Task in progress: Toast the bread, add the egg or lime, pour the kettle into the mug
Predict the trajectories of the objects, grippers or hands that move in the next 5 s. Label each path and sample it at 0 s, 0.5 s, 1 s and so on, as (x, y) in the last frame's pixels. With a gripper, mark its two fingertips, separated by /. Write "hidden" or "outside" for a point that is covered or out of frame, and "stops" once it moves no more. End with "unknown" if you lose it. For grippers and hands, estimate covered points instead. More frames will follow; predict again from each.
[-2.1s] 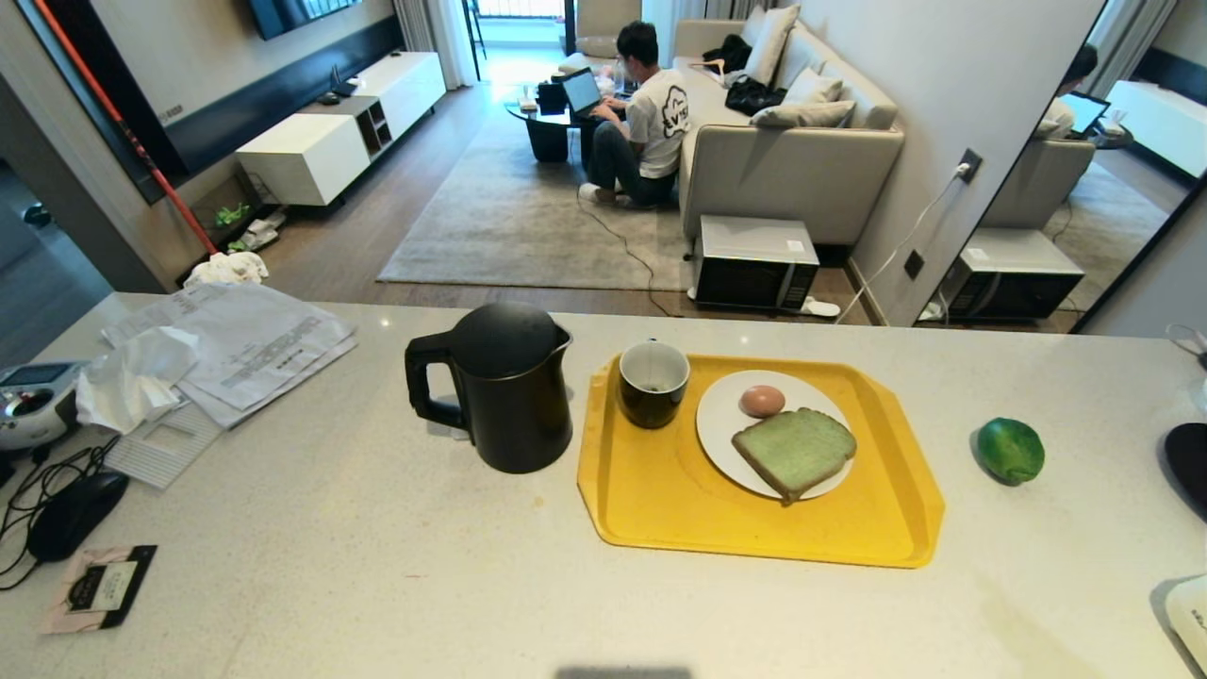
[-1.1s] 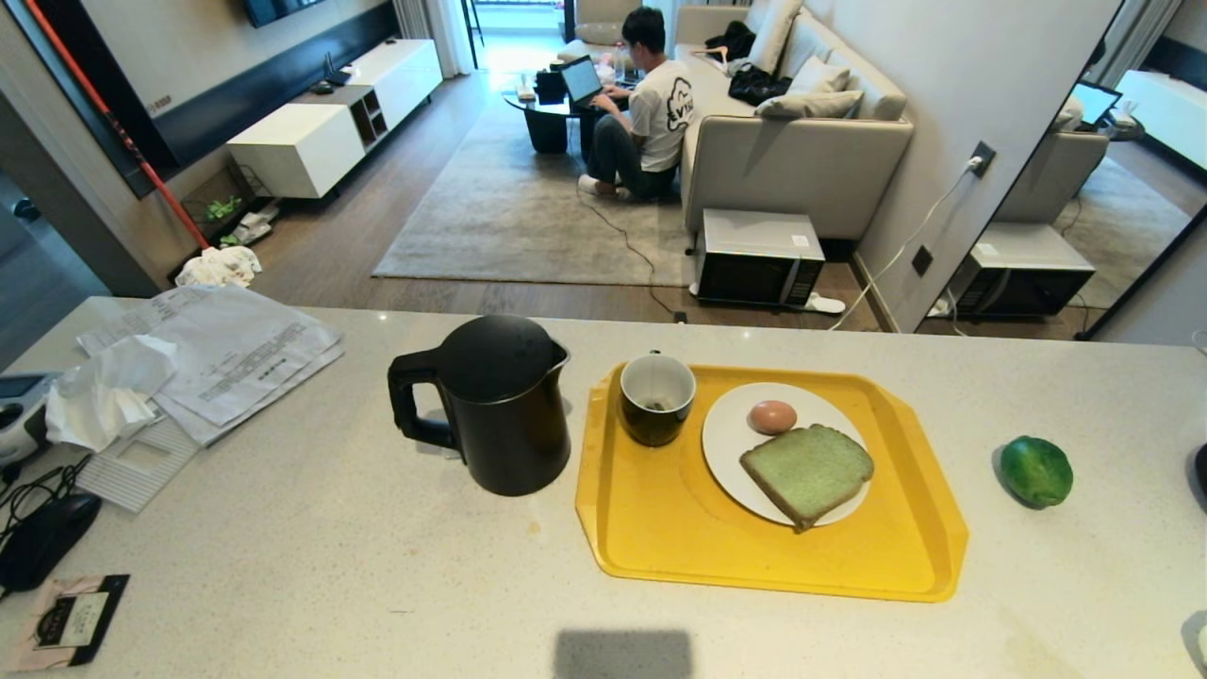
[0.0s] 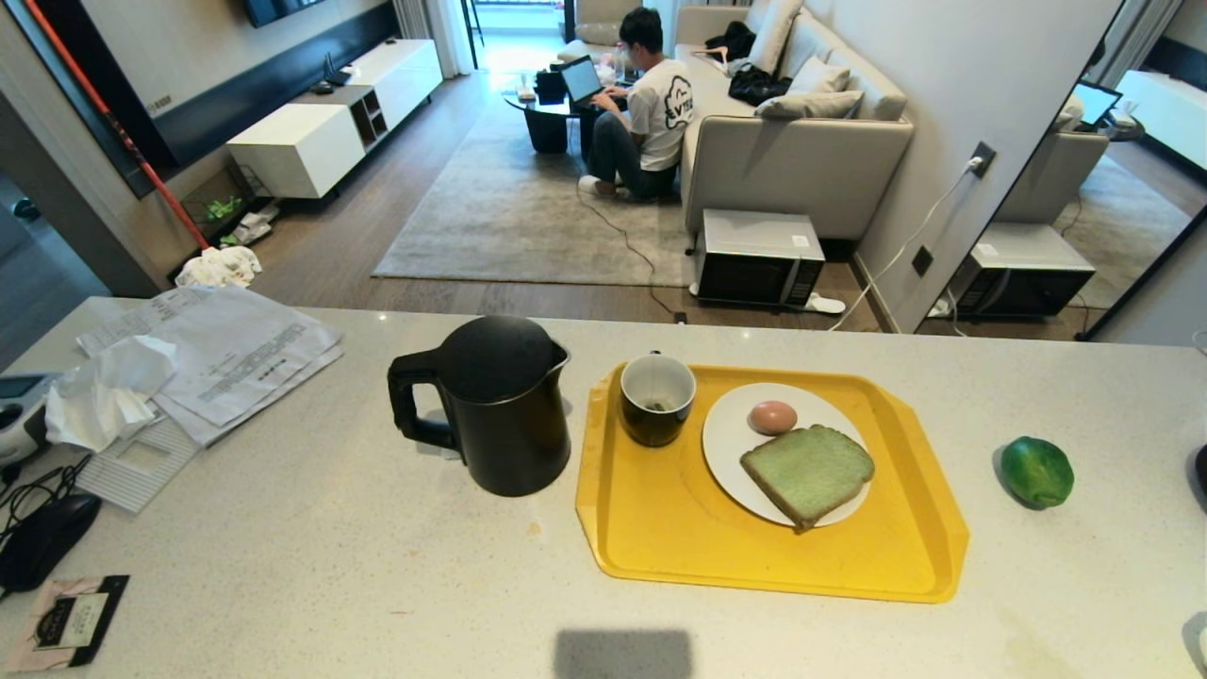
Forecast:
robot's left gripper: outside outside outside (62, 355)/(64, 355) (277, 372)/(279, 372) (312, 436)/(313, 437) (306, 457)/(308, 457) (297, 460)/(324, 461) (323, 417)/(382, 424) (346, 400)/(413, 409) (372, 388)/(439, 400)

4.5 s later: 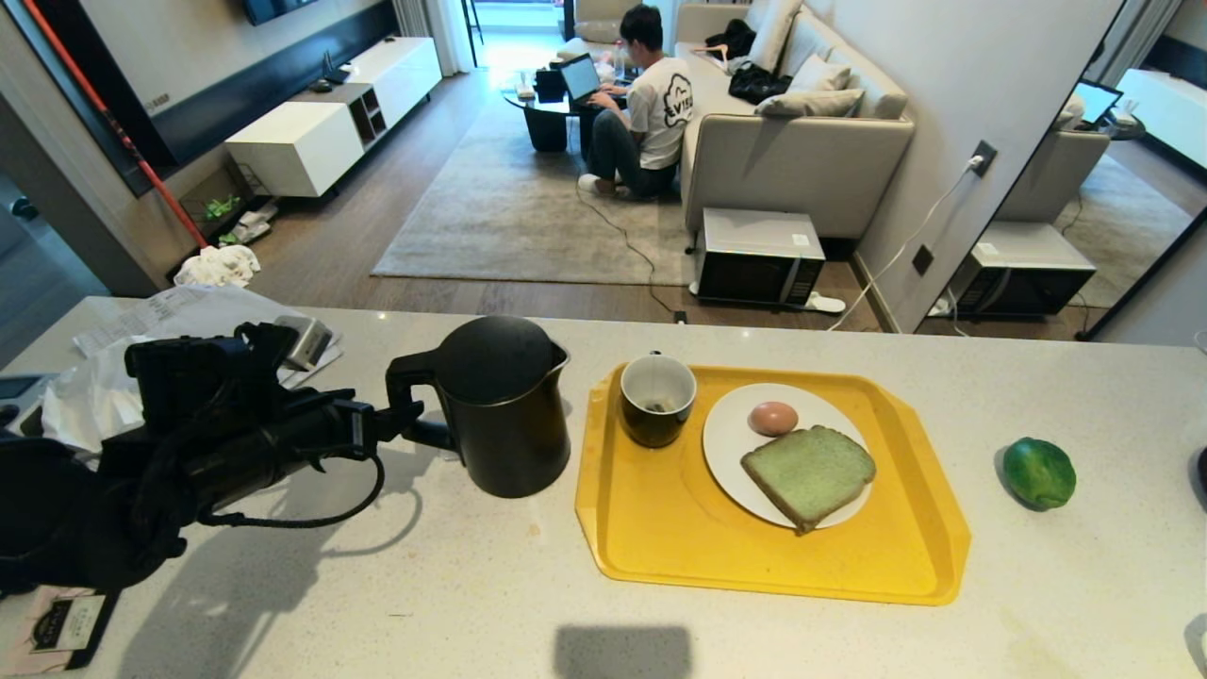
black electric kettle: (494, 404) (498, 404) (502, 404) (498, 398) (477, 373) (457, 347) (437, 309) (415, 262) (401, 248) (422, 245) (445, 234)
robot's left gripper: (348, 399)/(415, 409) (372, 387)/(440, 400) (382, 376)/(448, 392) (389, 373)/(441, 386) (402, 374)/(422, 378) (380, 337)/(400, 338) (353, 247)/(374, 249) (328, 181)/(351, 182) (322, 176)/(346, 183) (344, 163)/(367, 172) (389, 147)/(411, 156)

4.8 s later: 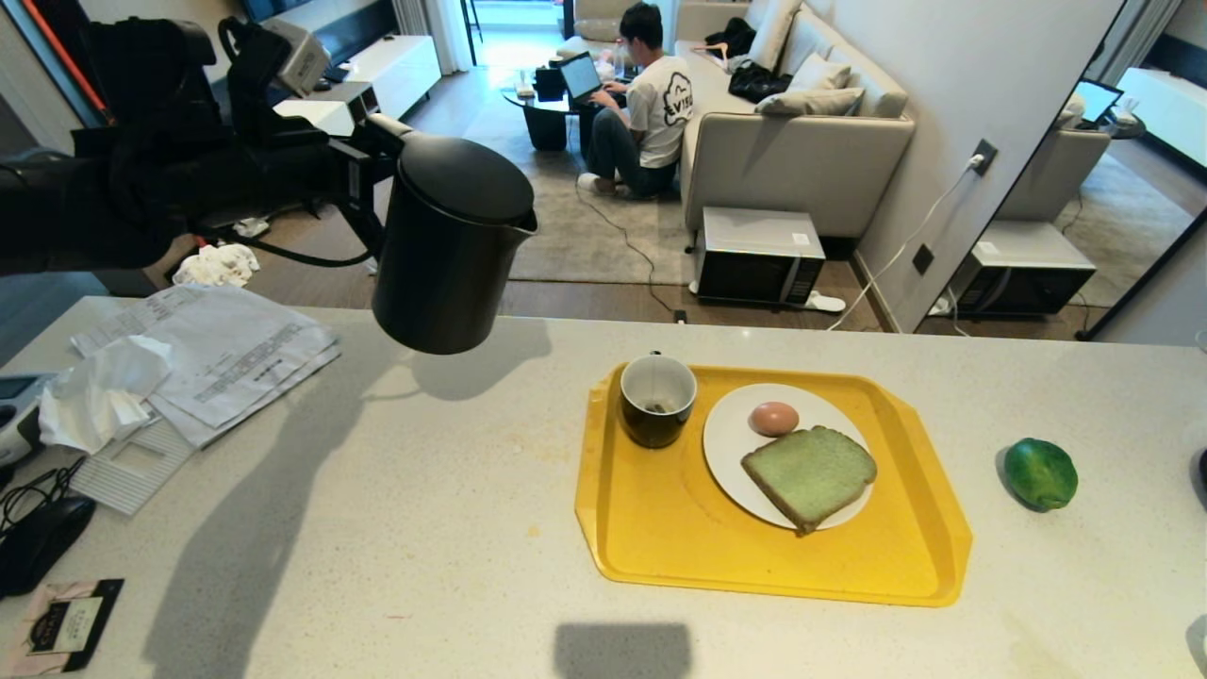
black electric kettle: (443, 238) (447, 227) (451, 217) (454, 207) (450, 200) (445, 193) (439, 182) (433, 170) (426, 158) (445, 186) (464, 213)
robot's left gripper: (376, 152)/(398, 161) (389, 142)/(411, 151) (385, 122)/(407, 132) (385, 117)/(408, 127) (380, 108)/(403, 119) (370, 99)/(394, 109) (355, 75)/(380, 85) (340, 64)/(367, 71) (326, 73)/(355, 78) (356, 120)/(382, 126) (389, 123)/(415, 133)

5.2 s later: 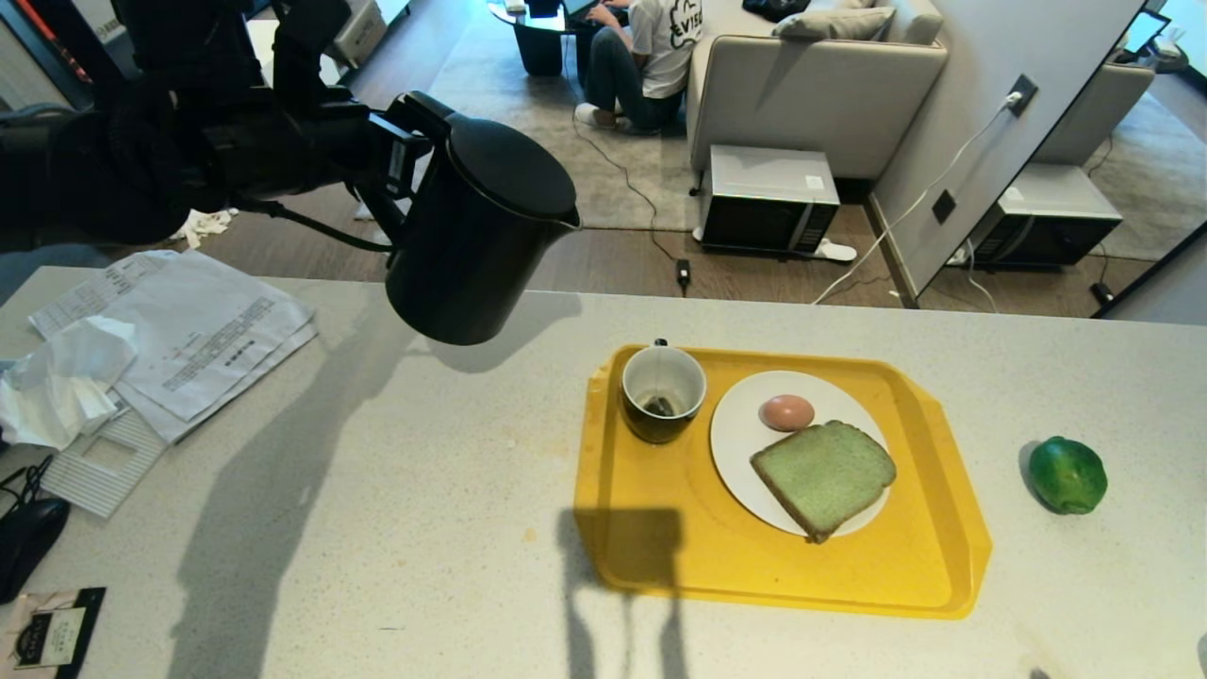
black electric kettle: (471, 224) (498, 251) (525, 278) (546, 301) (544, 307) (550, 307) (557, 307) (563, 308) (565, 302) (563, 295) (550, 282)
robot's left gripper: (401, 126)/(427, 139) (455, 153)/(479, 171) (485, 165)/(507, 186) (501, 194)/(519, 219) (503, 200)/(519, 227) (506, 196)/(519, 222) (524, 198)/(534, 224) (531, 203)/(539, 229) (535, 199)/(540, 225) (537, 184)/(541, 211) (535, 155)/(536, 184)

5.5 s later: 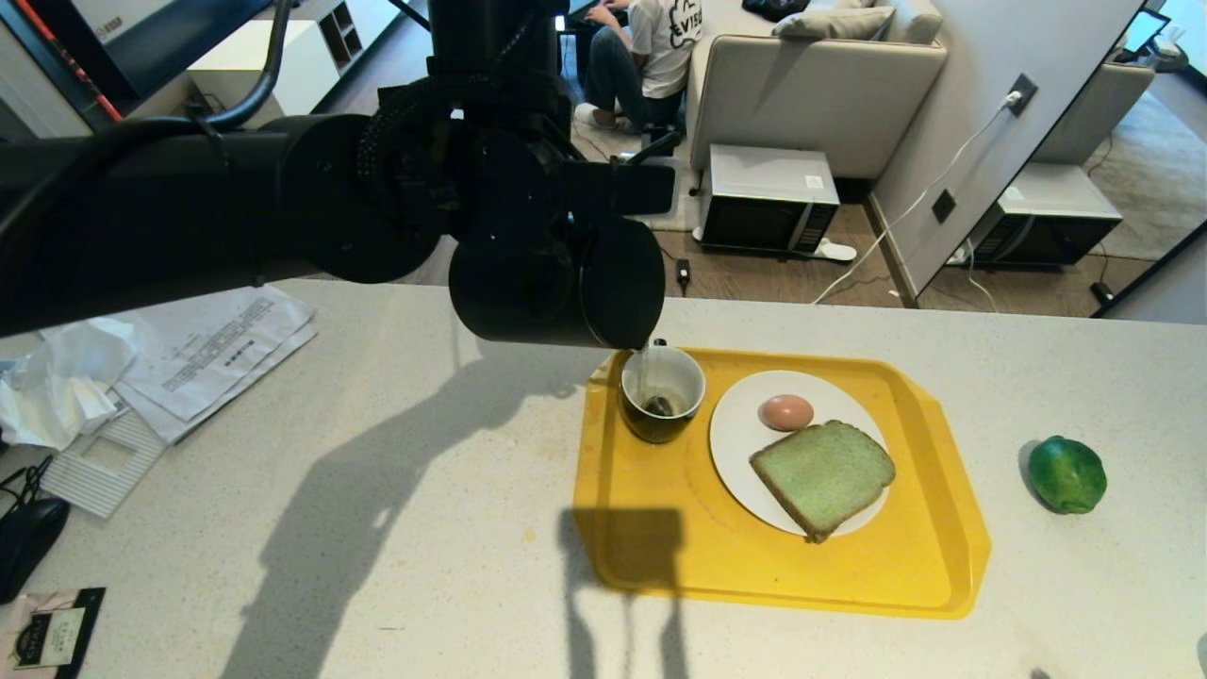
black electric kettle: (556, 274) (559, 268) (561, 263) (564, 258) (561, 247) (551, 253) (526, 281) (482, 316) (467, 332) (477, 336) (486, 346)
robot's left gripper: (544, 151)/(544, 179) (546, 149)/(546, 177) (545, 140)/(546, 169) (542, 133)/(544, 162) (533, 122)/(538, 152) (515, 127)/(525, 156) (457, 146)/(475, 173) (368, 235)/(394, 252) (341, 259)/(368, 268) (362, 256)/(387, 262) (384, 278)/(407, 283)

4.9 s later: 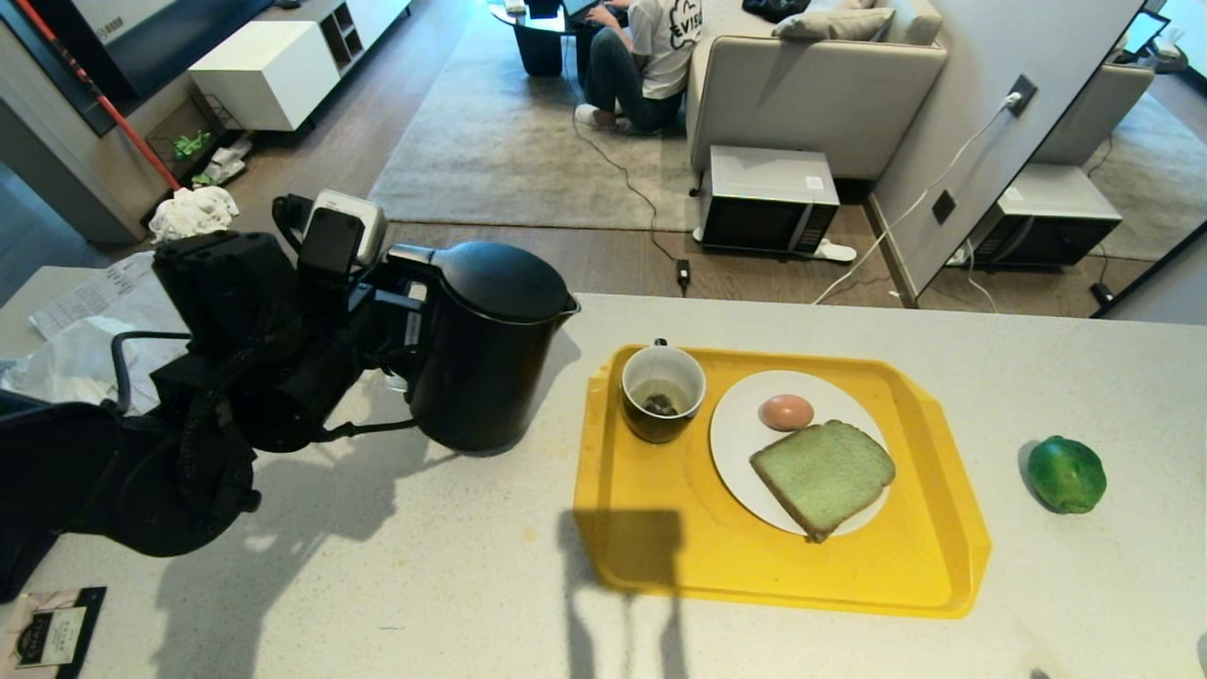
black electric kettle: (483, 343) (495, 354) (483, 376) (458, 383) (447, 386) stops
robot's left gripper: (378, 271)/(402, 277) (393, 290)/(415, 296) (376, 336)/(398, 342) (347, 344)/(368, 349) (336, 349)/(358, 352) (321, 356)/(367, 364) (287, 382)/(373, 397) (272, 353)/(335, 365) (218, 258)/(221, 258) (27, 213)/(31, 214) (26, 560)/(29, 561)

